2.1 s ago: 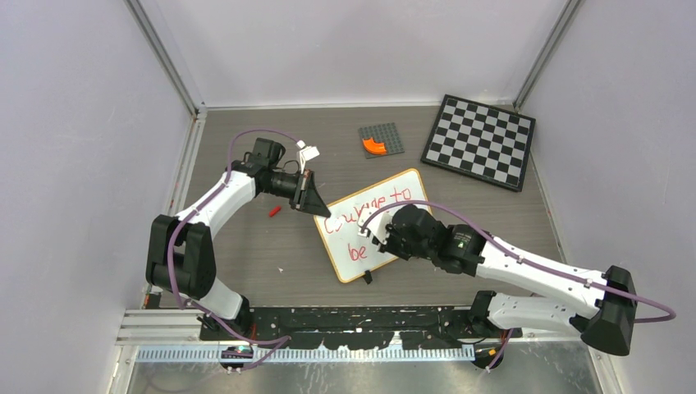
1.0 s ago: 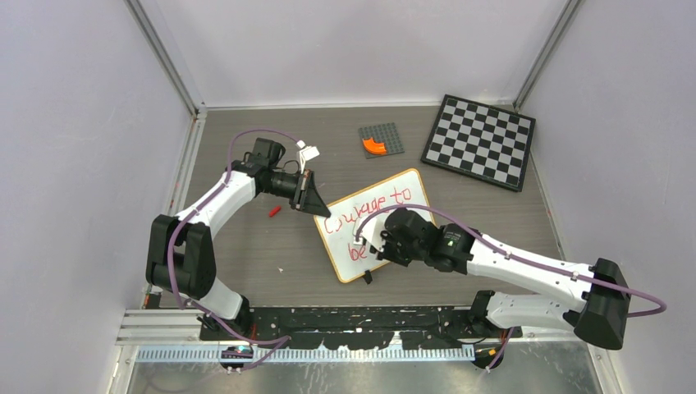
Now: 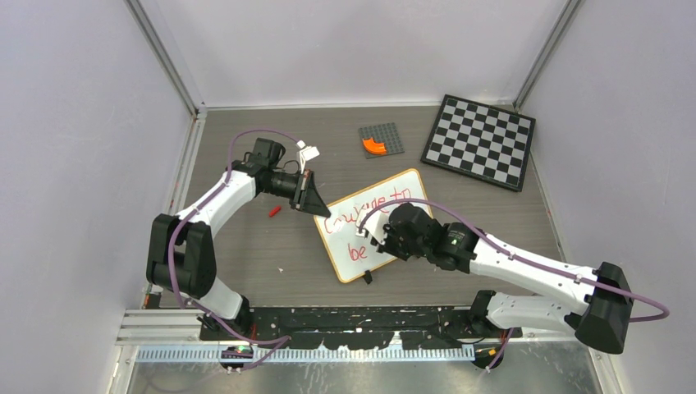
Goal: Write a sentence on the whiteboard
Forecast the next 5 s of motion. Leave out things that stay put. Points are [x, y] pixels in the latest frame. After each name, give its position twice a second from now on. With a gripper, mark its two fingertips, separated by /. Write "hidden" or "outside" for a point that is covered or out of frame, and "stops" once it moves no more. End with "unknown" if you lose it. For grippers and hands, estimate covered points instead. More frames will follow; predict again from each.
white marker pen: [384, 245] [382, 248] [386, 244] [382, 250] [381, 248] [395, 240] [392, 240] [391, 245] [393, 245] [391, 241] [396, 233]
robot's right gripper: [384, 243]/[386, 239] [384, 252]/[385, 248] [387, 243]/[388, 239] [389, 249]/[391, 245] [384, 251]/[385, 247] [394, 239]/[396, 235] [393, 240]/[395, 236] [393, 246]/[395, 242] [401, 246]/[402, 242] [395, 239]/[397, 235] [395, 237]/[397, 233]

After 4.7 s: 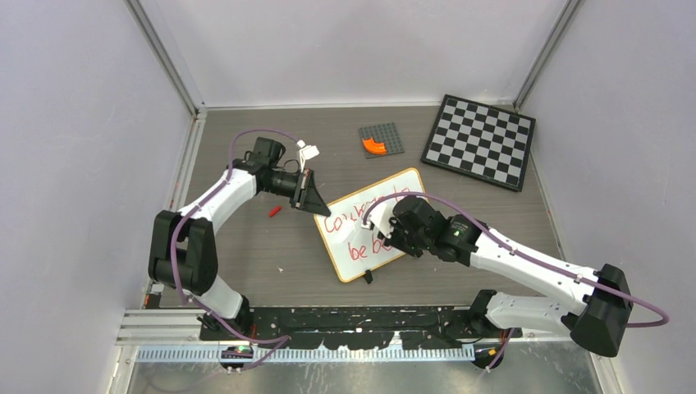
white marker pen: [390, 239] [399, 229] [399, 226] [399, 235] [401, 231] [401, 228] [400, 228] [399, 231] [401, 228] [404, 221] [405, 220]
robot's right gripper: [394, 240]/[395, 236] [399, 231]/[402, 227] [402, 229]/[404, 225] [406, 242]/[408, 239] [411, 235]/[413, 231] [411, 230]/[413, 226] [407, 233]/[409, 229] [407, 236]/[409, 233] [412, 237]/[414, 233] [413, 224]/[416, 221] [413, 219]/[416, 215]

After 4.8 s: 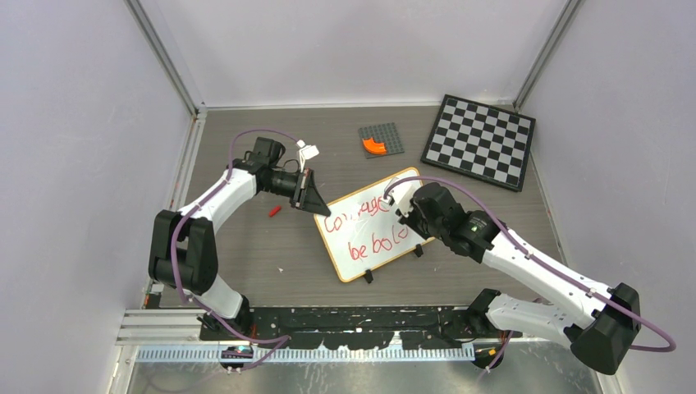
white marker pen: [405, 218] [405, 224] [405, 227] [406, 224] [409, 219] [412, 214] [413, 204] [412, 189] [411, 175] [412, 169] [401, 168]
red marker cap: [274, 211] [274, 211] [274, 211] [274, 211] [274, 211] [274, 211] [274, 211] [274, 211] [274, 211] [275, 210] [277, 193]
robot's left gripper: [330, 213]/[331, 213] [330, 213]/[331, 213] [330, 213]/[331, 213] [330, 213]/[331, 213] [330, 213]/[331, 213] [327, 213]/[331, 214] [263, 173]/[275, 176] [264, 199]/[276, 206] [269, 205]/[279, 212] [272, 208]/[275, 210] [274, 183]/[275, 183]
robot's right gripper: [413, 218]/[416, 215] [413, 226]/[416, 222] [418, 237]/[420, 234] [418, 233]/[420, 229] [422, 234]/[424, 231] [414, 223]/[417, 219] [404, 205]/[406, 201] [400, 177]/[403, 174] [402, 178]/[405, 176] [402, 177]/[405, 174] [403, 165]/[406, 162]

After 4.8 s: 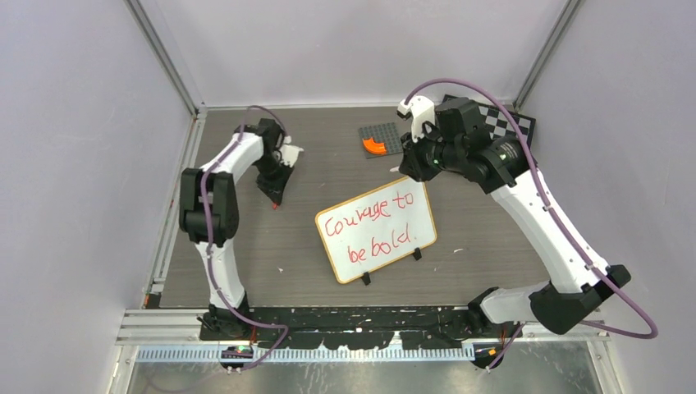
white marker pen: [413, 165] [381, 173] [349, 180] [329, 183] [329, 177] [329, 172] stops
red marker cap: [275, 205] [281, 175] [288, 145] [292, 127] [295, 130] [298, 133] [300, 134] [303, 134] stops
robot's left gripper: [277, 202]/[278, 202] [269, 150]/[270, 150] [289, 130]/[289, 129] [292, 123]/[291, 122] [298, 129]/[298, 128] [298, 131]/[297, 130] [300, 134]/[300, 133] [305, 136]/[304, 135] stops
robot's right gripper: [401, 169]/[405, 167] [394, 143]/[398, 139] [333, 162]/[336, 158] [323, 178]/[325, 174] [316, 174]/[317, 171] [325, 165]/[327, 163] stops

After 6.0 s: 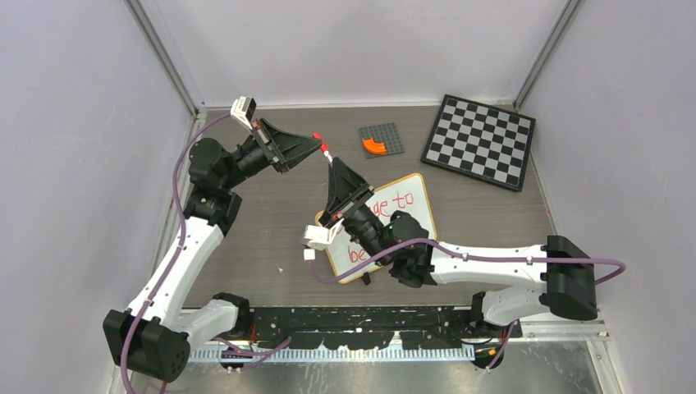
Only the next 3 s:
white marker pen: [337, 173] [336, 169] [334, 162] [310, 151] [273, 151] [250, 224] [242, 248]
red marker cap: [321, 143] [321, 138] [320, 131] [298, 122] [266, 127] [257, 206] [251, 232]
robot's left gripper: [322, 143]/[322, 142] [325, 141]/[325, 140] [323, 135]/[323, 134] [303, 100]/[303, 99] [266, 130]/[267, 130] [257, 206]/[258, 206] [254, 230]/[255, 230]
robot's right gripper: [332, 159]/[333, 157] [332, 155]/[333, 153] [330, 151]/[332, 148] [332, 167]/[341, 152] [407, 107]/[440, 82] [470, 150]/[501, 142] [465, 200]/[492, 199]

